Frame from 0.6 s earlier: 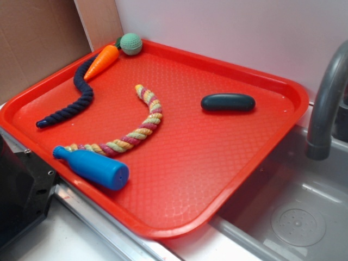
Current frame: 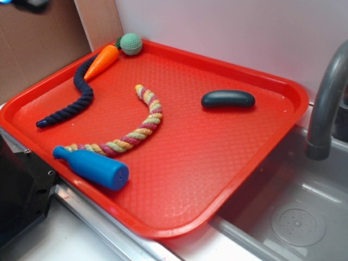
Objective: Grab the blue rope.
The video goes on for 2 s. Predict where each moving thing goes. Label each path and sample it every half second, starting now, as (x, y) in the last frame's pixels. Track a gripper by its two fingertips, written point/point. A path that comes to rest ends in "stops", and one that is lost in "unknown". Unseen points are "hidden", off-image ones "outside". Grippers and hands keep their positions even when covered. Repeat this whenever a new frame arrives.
dark blue rope: (77, 98) (77, 98) (72, 97) (65, 96) (58, 95)
robot's right gripper: (1, 2)/(33, 7) (41, 63)/(83, 58) (70, 80)/(108, 76) (66, 93)/(97, 92) (62, 92)/(76, 94)

